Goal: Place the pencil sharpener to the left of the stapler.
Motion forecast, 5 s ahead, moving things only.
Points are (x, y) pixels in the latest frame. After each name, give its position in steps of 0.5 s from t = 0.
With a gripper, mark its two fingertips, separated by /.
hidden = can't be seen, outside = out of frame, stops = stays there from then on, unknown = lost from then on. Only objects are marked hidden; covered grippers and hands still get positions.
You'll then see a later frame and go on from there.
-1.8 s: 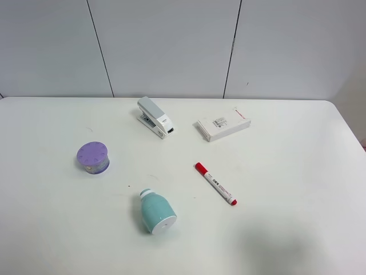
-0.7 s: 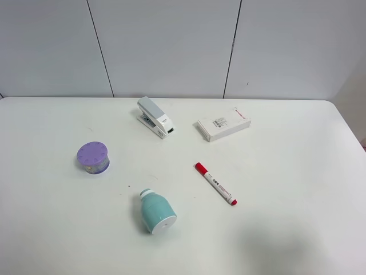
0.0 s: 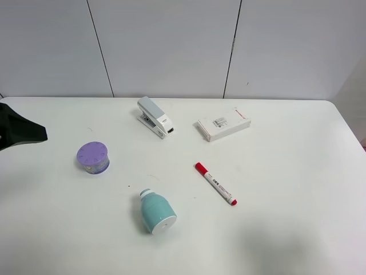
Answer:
black robot gripper: (0, 148)/(47, 139) (47, 169)/(96, 162) (87, 190)/(138, 184) (113, 198)/(166, 191) (131, 206)/(185, 198) (123, 211)/(177, 203) (129, 213)/(181, 206) (130, 217)/(180, 211) (133, 217)/(181, 212) (138, 218)/(175, 213) (139, 218)/(174, 214)

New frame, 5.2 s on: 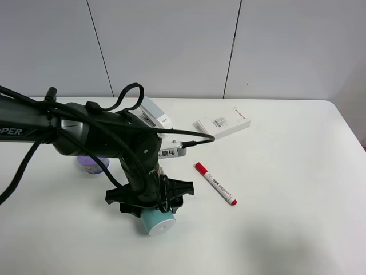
teal pencil sharpener: (156, 214) (153, 216) (154, 216) (156, 213) (153, 217) (153, 220) (153, 222) stops
black robot gripper: (139, 218)/(174, 214) (136, 218)/(171, 215) (137, 215)/(172, 212) (139, 212)/(173, 209) (136, 218)/(170, 216) (136, 222)/(170, 219) (134, 224)/(172, 222) (133, 225)/(174, 223) (132, 226)/(175, 226) (133, 229)/(172, 229) (135, 230)/(171, 230)

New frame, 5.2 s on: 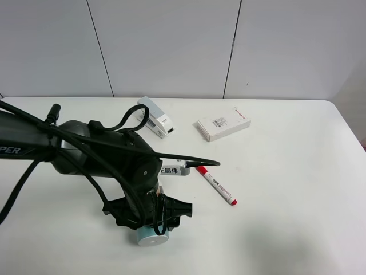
teal pencil sharpener: (152, 225) (151, 224) (148, 203) (144, 176) (128, 129) (130, 128) (135, 130) (135, 133) stops
black robot gripper: (136, 230)/(170, 231) (135, 229)/(169, 230) (131, 208)/(166, 209) (127, 180)/(162, 182) (110, 132)/(144, 135) (115, 130)/(145, 135) (122, 132)/(149, 138) (122, 135)/(149, 140) (124, 136)/(150, 142) (122, 136)/(154, 142) (117, 118)/(153, 124)

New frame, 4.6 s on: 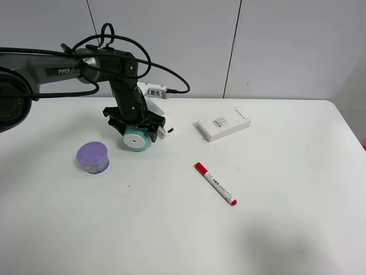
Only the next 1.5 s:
black robot gripper: (122, 135)/(154, 142) (117, 116)/(153, 122) (44, 63)/(94, 72) outside

